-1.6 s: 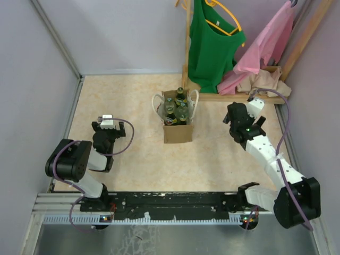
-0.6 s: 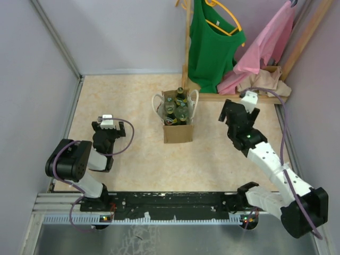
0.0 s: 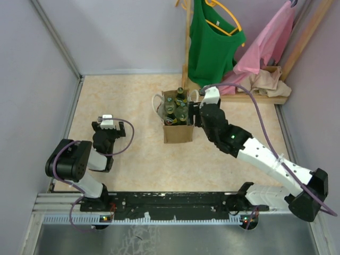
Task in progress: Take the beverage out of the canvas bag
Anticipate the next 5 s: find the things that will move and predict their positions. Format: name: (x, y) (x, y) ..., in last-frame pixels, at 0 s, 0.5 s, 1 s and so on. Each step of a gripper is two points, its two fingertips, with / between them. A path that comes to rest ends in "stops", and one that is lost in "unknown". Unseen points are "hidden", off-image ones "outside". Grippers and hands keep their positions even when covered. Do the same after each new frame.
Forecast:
green glass bottle: (182, 122) (182, 122) (182, 122) hidden hidden hidden (182, 122) (182, 122) (182, 122) (182, 117) (183, 109)
robot's right gripper: (189, 111)/(204, 109) (175, 124)/(192, 117) (172, 123)/(189, 116) (173, 121)/(188, 114) (175, 117)/(189, 112) (175, 119)/(187, 114) (179, 118)/(183, 116) (179, 117)/(184, 116) (181, 116)/(185, 114) (179, 109)/(184, 107) (179, 97)/(184, 95)

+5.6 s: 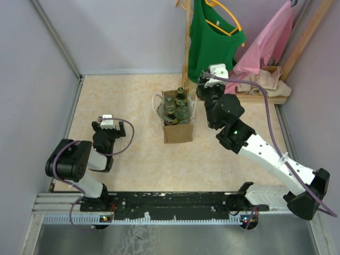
green glass bottle: (203, 91) hidden hidden hidden (223, 112) hidden hidden (223, 112) stops
robot's right gripper: (204, 73)/(211, 72) (252, 72)/(258, 74) (233, 95)/(238, 96) (224, 98)/(229, 98) (224, 98)/(231, 99) (218, 95)/(238, 98) (218, 73)/(242, 74) (172, 103)/(185, 97) (164, 112)/(178, 105) (163, 114)/(176, 108) (164, 112)/(175, 108)

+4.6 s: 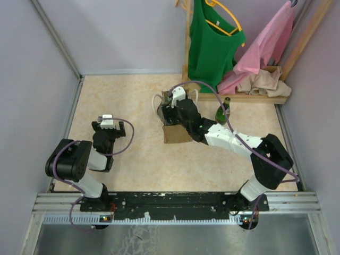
green glass bottle: (171, 122) (171, 122) (171, 122) (170, 121) (170, 116) (183, 100) (217, 102) (232, 119) (226, 132) (222, 138) (222, 137)
robot's right gripper: (163, 113)/(176, 107) (164, 112)/(174, 107) (165, 112)/(174, 109) (166, 112)/(171, 110) (164, 108)/(169, 106) (171, 88)/(177, 85) (235, 74)/(243, 74) (238, 102)/(245, 103) (227, 116)/(233, 116) (224, 119)/(229, 119) (222, 118)/(228, 118)

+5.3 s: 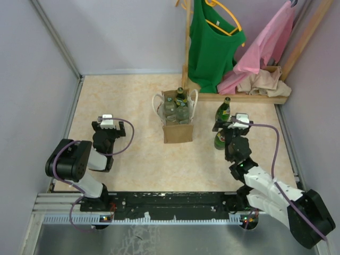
clear glass bottle: (182, 114) (182, 114) (182, 114) (182, 114) (182, 114) (182, 114) (182, 114) (182, 113) (182, 106) (182, 100) (196, 90)
robot's right gripper: (219, 114)/(239, 116) (220, 89)/(242, 92) (180, 79)/(195, 74) (169, 101)/(184, 94) (171, 104)/(185, 99) (175, 105)/(186, 101) (176, 107)/(186, 104) (178, 104)/(183, 103) (177, 104)/(182, 102) (177, 91)/(182, 89) (196, 61)/(202, 60)

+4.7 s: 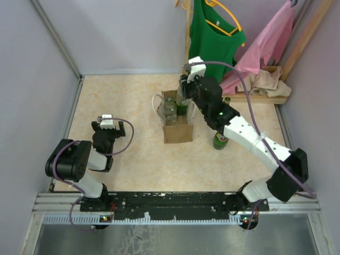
clear glass bottle: (184, 94) (204, 88) (214, 89) (207, 101) (204, 109) (204, 113) stops
robot's right gripper: (180, 80)/(186, 77) (206, 57)/(213, 55) (219, 68)/(225, 67) (205, 79)/(210, 78) (201, 94)/(206, 94) (202, 96)/(207, 96) (202, 99)/(209, 98) (198, 91)/(215, 90) (190, 66)/(209, 62) (162, 84)/(173, 78) (170, 79)/(181, 76)

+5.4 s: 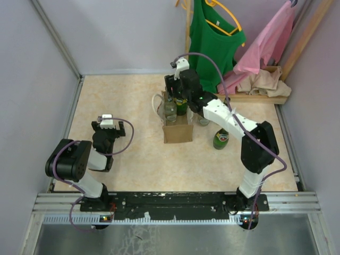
green glass bottle: (181, 102) (181, 102) (181, 102) (181, 102) (181, 103) (180, 102) (177, 95) (196, 95) (218, 110) (208, 122) (206, 132)
robot's right gripper: (167, 88)/(177, 84) (168, 86)/(182, 83) (171, 91)/(183, 88) (177, 92)/(181, 91) (177, 91)/(182, 90) (177, 90)/(182, 88) (169, 76)/(174, 73) (198, 77)/(205, 75) (216, 90)/(223, 89) (205, 101)/(211, 100) (202, 117)/(207, 116)

